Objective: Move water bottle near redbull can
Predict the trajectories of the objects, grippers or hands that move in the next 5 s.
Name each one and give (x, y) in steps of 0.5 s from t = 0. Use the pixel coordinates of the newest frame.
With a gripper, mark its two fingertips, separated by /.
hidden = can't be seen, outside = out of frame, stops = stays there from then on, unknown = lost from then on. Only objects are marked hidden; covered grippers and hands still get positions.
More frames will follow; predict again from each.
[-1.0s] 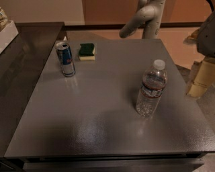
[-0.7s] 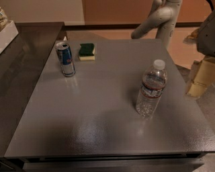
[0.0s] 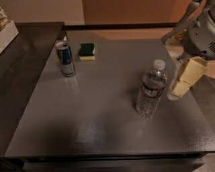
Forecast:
clear plastic water bottle: (152, 90) (152, 90) (152, 90) (152, 91) (152, 85) (144, 64) (130, 45) (110, 44) (94, 43) (87, 45) (83, 50)
robot gripper: (172, 97)/(167, 43) (165, 102)/(157, 50) (155, 102)/(148, 60) (148, 95)/(145, 70) (145, 85)/(144, 67) (137, 62)/(136, 45) (122, 41)/(123, 26) (101, 39)/(104, 25) (85, 38)/(87, 25) (77, 40)/(80, 27) (73, 45)/(76, 32)

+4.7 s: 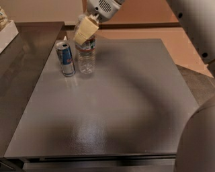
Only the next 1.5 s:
clear plastic water bottle: (85, 46) (82, 52) (81, 55) (82, 57)
robot gripper: (75, 42)/(78, 29) (72, 47)/(75, 34) (71, 51)/(74, 38) (71, 54)/(74, 41)

